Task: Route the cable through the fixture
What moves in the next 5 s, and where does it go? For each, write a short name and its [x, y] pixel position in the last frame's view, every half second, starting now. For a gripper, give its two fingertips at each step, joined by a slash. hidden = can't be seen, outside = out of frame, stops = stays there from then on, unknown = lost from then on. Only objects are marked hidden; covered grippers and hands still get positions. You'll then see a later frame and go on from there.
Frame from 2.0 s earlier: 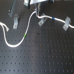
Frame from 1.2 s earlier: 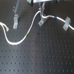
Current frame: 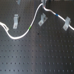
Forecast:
white cable with colored tape marks: [32, 23] [32, 23] [32, 23] [32, 23] [32, 23] [33, 22] [33, 22] [33, 22] [33, 22] [33, 21] [34, 21]
robot gripper: [43, 8]/[45, 8] [43, 8]/[44, 8] [42, 8]/[43, 8] [41, 8]/[43, 8] [41, 8]/[42, 9] [42, 9]/[43, 9] [43, 9]/[45, 10] [44, 10]/[45, 10] [44, 10]/[45, 11] [43, 11]/[44, 11] [45, 13]/[46, 14]

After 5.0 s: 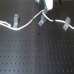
white cable with colored tape marks: [34, 21] [33, 21] [33, 21] [34, 21] [34, 21] [34, 20] [34, 20] [35, 19] [35, 19] [34, 20] [34, 20]
robot gripper: [45, 13]/[46, 14] [40, 12]/[41, 13] [41, 14]/[42, 15] [44, 14]/[45, 15] [43, 12]/[44, 13] [43, 10]/[44, 11] [44, 8]/[45, 9] [45, 6]/[46, 7] [45, 6]/[46, 7] [46, 11]/[46, 12] [44, 12]/[45, 13]

